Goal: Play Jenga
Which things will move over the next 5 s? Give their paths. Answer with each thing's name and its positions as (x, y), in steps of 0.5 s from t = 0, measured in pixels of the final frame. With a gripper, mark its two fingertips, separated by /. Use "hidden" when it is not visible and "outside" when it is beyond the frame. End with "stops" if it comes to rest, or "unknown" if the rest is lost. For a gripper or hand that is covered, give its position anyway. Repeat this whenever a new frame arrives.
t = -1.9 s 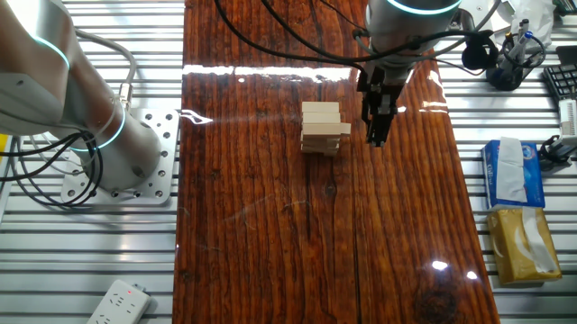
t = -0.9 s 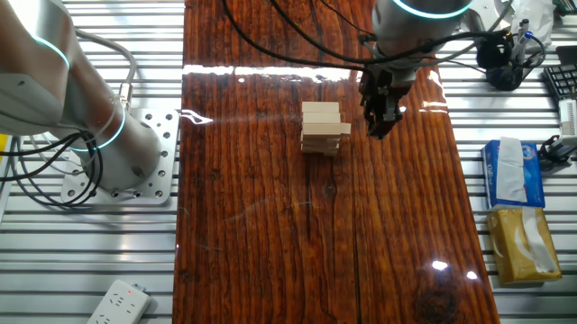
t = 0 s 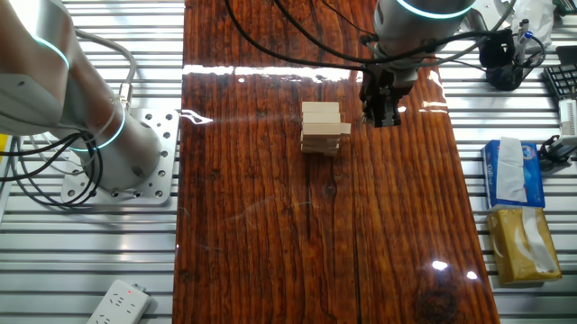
gripper: (367, 119)/(367, 120) (368, 119)/(368, 119) (369, 119)/(369, 119) (383, 110)/(383, 110) (382, 109)/(382, 109) (380, 106)/(381, 120) (379, 107)/(381, 125) (377, 109)/(378, 127) (371, 114)/(372, 131) (366, 117)/(369, 133) (364, 118)/(367, 134)

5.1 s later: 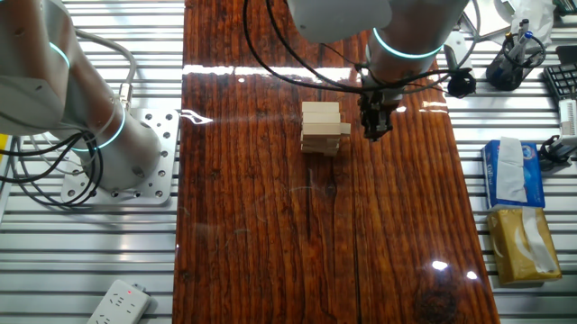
gripper: (364, 117)/(367, 134) (362, 118)/(365, 135) (359, 120)/(362, 135) (360, 125)/(361, 133) (360, 124)/(361, 133) (360, 123)/(363, 140) (360, 123)/(362, 140) (358, 123)/(360, 140) stops

